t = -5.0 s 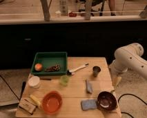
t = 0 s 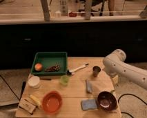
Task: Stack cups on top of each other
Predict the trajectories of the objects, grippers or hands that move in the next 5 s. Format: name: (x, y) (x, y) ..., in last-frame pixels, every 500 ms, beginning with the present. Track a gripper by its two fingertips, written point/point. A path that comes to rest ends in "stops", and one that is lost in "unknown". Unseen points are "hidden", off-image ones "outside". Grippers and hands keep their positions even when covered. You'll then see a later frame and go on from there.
robot's right gripper: (115, 84)/(104, 72) (116, 84)/(103, 72) (116, 83)/(103, 73) (116, 83)/(102, 73) (116, 82)/(101, 74) (116, 81)/(100, 74) (115, 80)/(99, 75) (115, 79)/(99, 75) (115, 78)/(98, 76) (114, 77)/(98, 76) (114, 77)/(98, 76)

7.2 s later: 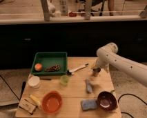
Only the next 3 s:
robot's right gripper: (107, 73)/(92, 70) (106, 73)/(91, 70) (105, 74)/(90, 70) (105, 74)/(90, 70) (104, 74)/(90, 70) (100, 74)/(93, 72) (97, 73)/(96, 73)

